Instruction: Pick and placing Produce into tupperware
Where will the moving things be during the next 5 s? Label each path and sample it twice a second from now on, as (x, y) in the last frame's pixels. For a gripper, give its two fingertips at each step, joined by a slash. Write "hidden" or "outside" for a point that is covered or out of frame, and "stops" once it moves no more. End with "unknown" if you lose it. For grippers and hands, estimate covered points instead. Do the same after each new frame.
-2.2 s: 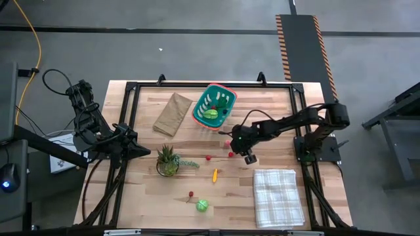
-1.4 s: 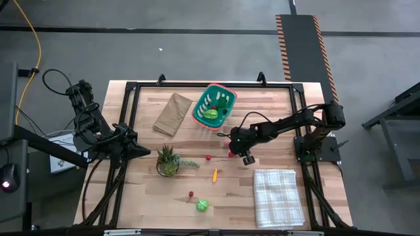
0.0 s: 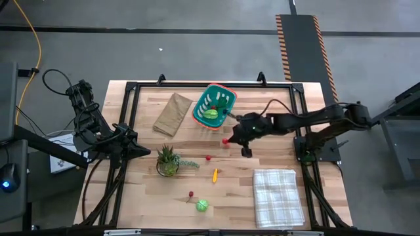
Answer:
red strawberry: (225, 141) (222, 123) (220, 106) (213, 94) (210, 88) (214, 91) (216, 100) (216, 106) stops
robot's right gripper: (228, 142)/(228, 142) (222, 126)/(222, 126) (223, 108)/(223, 108) (213, 97)/(213, 97) (212, 92)/(212, 92) (220, 92)/(220, 92) (221, 102)/(221, 102) (223, 109)/(223, 109) stops

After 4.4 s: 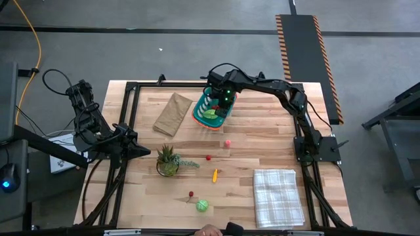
robot's right gripper: (223, 109)/(223, 109) (223, 110)/(223, 109) (221, 110)/(222, 107) (205, 96)/(206, 93) (214, 107)/(214, 104) (230, 126)/(230, 123) (234, 141)/(235, 134) (234, 143)/(235, 134) (232, 146)/(233, 137) stops

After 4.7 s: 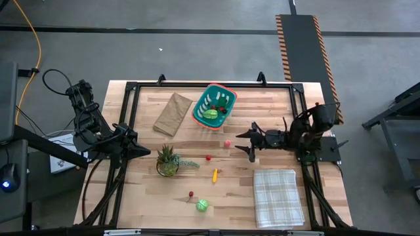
robot's right gripper: (234, 147)/(235, 138) (233, 146)/(234, 138) (232, 147)/(233, 138) (227, 149)/(228, 140) (227, 149)/(228, 140) (226, 148)/(227, 140) (226, 149)/(227, 141) (226, 148)/(227, 141) (226, 147)/(227, 142) (226, 147)/(226, 142) (223, 145)/(224, 140)

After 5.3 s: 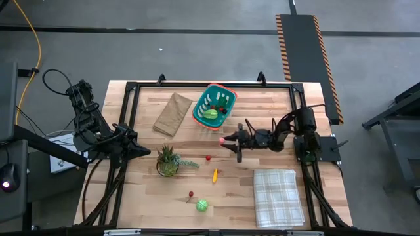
pink peach: (222, 140) (220, 135) (227, 124) (236, 117) (243, 108) (245, 99) (243, 94) (237, 92) (230, 91) (221, 94) hidden
robot's right gripper: (221, 145)/(221, 140) (219, 139)/(219, 134) (226, 128)/(226, 123) (236, 121)/(236, 116) (242, 111)/(243, 106) (244, 102)/(246, 97) (241, 99)/(243, 93) (238, 97)/(239, 91) (232, 96)/(233, 91) (223, 98)/(224, 93) (220, 103)/(220, 98)

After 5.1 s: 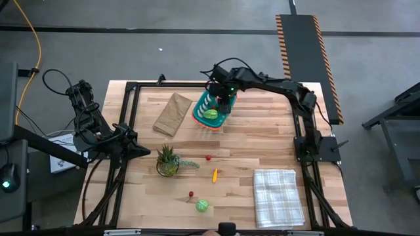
robot's right gripper: (219, 103)/(220, 99) (219, 109)/(220, 105) (220, 112)/(221, 108) (220, 115)/(221, 111) (220, 114)/(221, 110) (219, 114)/(222, 111) (219, 114)/(222, 110) (219, 115)/(222, 110) (209, 102)/(212, 97) (199, 96)/(200, 92) (217, 119)/(217, 118)

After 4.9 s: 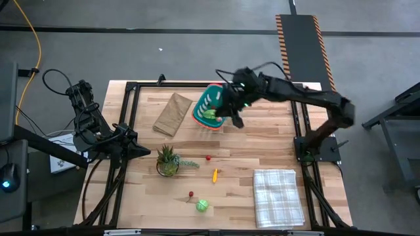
robot's left gripper: (151, 153)/(151, 153) (151, 153)/(151, 153) (151, 153)/(151, 153) (150, 156)/(150, 156) (150, 152)/(150, 152) (145, 137)/(145, 137) (139, 134)/(139, 134) (166, 167)/(166, 167) (181, 177)/(181, 180) (176, 189)/(177, 191) (166, 192)/(166, 194)
robot's right gripper: (215, 116)/(214, 114) (231, 141)/(231, 141) (242, 159)/(242, 159) (266, 131)/(266, 131) (267, 112)/(267, 112) (260, 124)/(260, 124) (262, 131)/(262, 131) (272, 126)/(272, 126) (272, 131)/(272, 131) stops

